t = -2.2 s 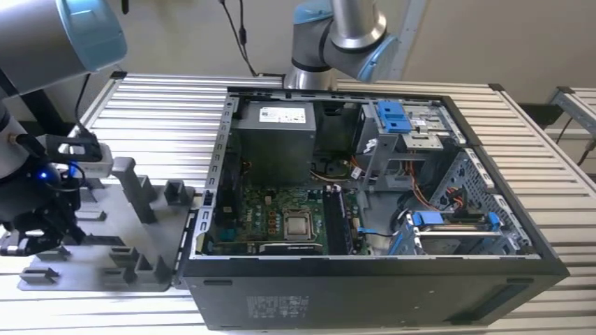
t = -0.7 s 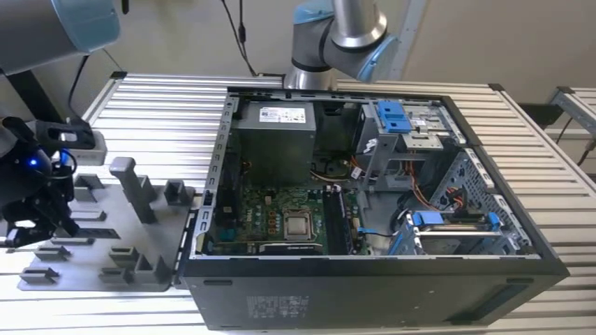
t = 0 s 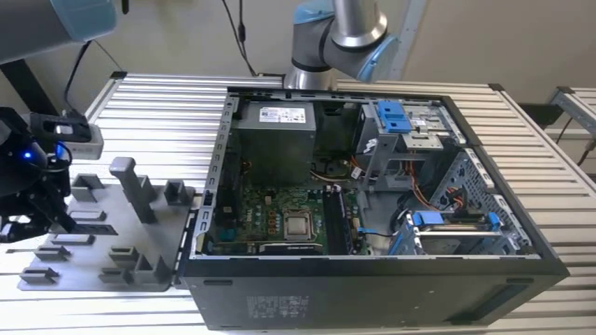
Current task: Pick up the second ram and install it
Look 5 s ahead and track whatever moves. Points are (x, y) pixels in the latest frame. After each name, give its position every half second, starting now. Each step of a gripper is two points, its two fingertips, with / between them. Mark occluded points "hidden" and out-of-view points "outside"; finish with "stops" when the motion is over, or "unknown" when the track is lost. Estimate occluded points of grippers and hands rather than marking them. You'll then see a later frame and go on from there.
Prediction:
RAM stick: (68, 228) (66, 225) (63, 222) (60, 219) (57, 216) (54, 213) (51, 210) (48, 206) (45, 203) (42, 199) (38, 196)
gripper: (67, 229)/(66, 231) (64, 226)/(63, 228) (61, 222)/(60, 225) (58, 219)/(57, 222) (56, 216)/(54, 218) (53, 213)/(51, 215) (50, 210)/(49, 212) (48, 207)/(46, 209) (45, 203)/(43, 206) (42, 200)/(40, 203) (38, 196)/(36, 199)

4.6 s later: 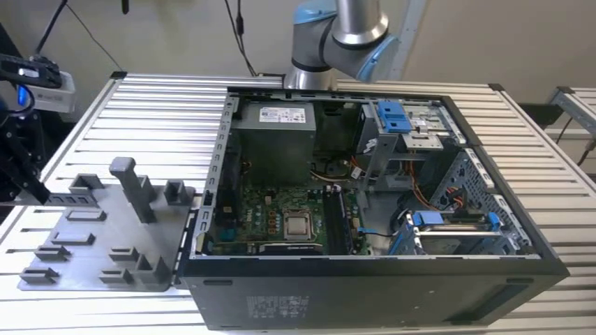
RAM stick: (41, 198) (38, 195) (34, 191) (31, 188) (27, 184) (24, 179) (20, 175) (17, 171) (13, 166) (9, 162) (5, 159)
gripper: (41, 199)/(39, 202) (37, 195)/(36, 198) (34, 191)/(32, 194) (31, 187)/(29, 190) (27, 184)/(25, 187) (23, 179)/(21, 182) (20, 175)/(17, 178) (15, 170)/(13, 173) (12, 166)/(9, 169) (8, 162)/(6, 165) (4, 158)/(2, 161)

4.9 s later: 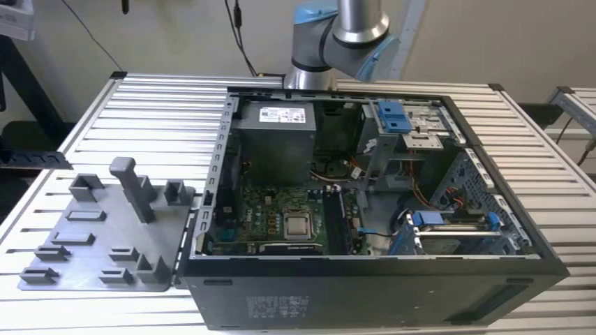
RAM stick: (6, 159) (4, 157) (2, 154) (2, 154) (5, 154) (10, 154) (16, 154) (25, 154) (33, 154) (42, 154) (51, 154)
gripper: (5, 158)/(2, 161) (1, 154)/outside outside (0, 153)/outside (4, 153)/(2, 155) (8, 152)/(5, 155) (14, 152)/(11, 155) (21, 152)/(19, 155) (30, 152)/(27, 155) (40, 152)/(38, 155) (51, 152)/(49, 155)

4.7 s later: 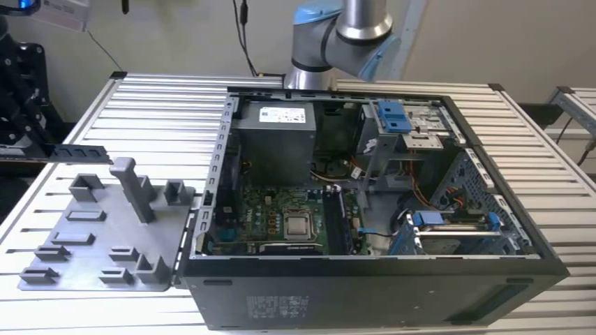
RAM stick: (46, 154) (55, 154) (64, 154) (74, 154) (83, 154) (91, 154) (100, 154) (109, 154) (118, 154) (127, 154) (136, 153)
gripper: (45, 152)/(43, 155) (55, 152)/(53, 155) (64, 152)/(63, 155) (73, 152)/(72, 155) (82, 152)/(81, 155) (91, 152)/(90, 155) (100, 152)/(99, 155) (109, 152)/(108, 155) (119, 152)/(117, 155) (127, 152)/(126, 155) (136, 152)/(135, 155)

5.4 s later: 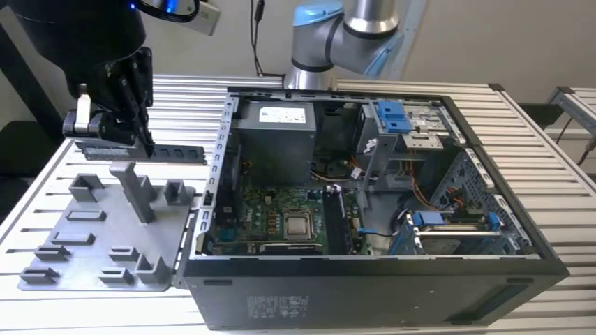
RAM stick: (143, 153) (151, 153) (160, 153) (168, 153) (176, 153) (186, 153) (197, 154) (208, 154) (219, 154) (230, 154) (240, 154)
gripper: (143, 152)/(142, 155) (152, 152)/(151, 155) (162, 152)/(161, 155) (171, 152)/(170, 155) (180, 152)/(179, 155) (189, 152)/(188, 155) (199, 152)/(198, 155) (209, 152)/(209, 154) (220, 152)/(219, 154) (230, 152)/(229, 154) (240, 152)/(240, 154)

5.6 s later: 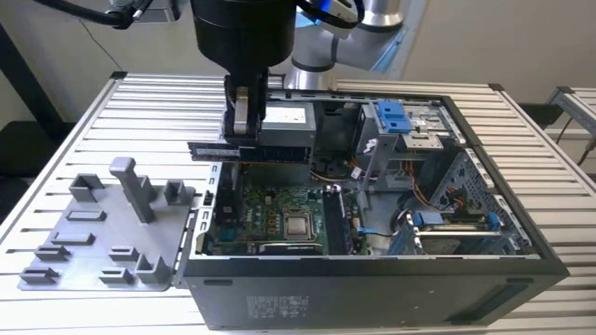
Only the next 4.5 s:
RAM stick: (250, 154) (262, 154) (275, 153) (288, 153) (299, 153) (313, 153) (327, 154) (339, 154) (348, 154) (358, 154)
gripper: (252, 152)/(252, 154) (263, 151)/(263, 154) (276, 151)/(276, 154) (289, 151)/(289, 154) (301, 151)/(301, 154) (313, 151)/(313, 154) (325, 151)/(325, 154) (337, 151)/(337, 154) (348, 151)/(348, 154) (358, 151)/(359, 154)

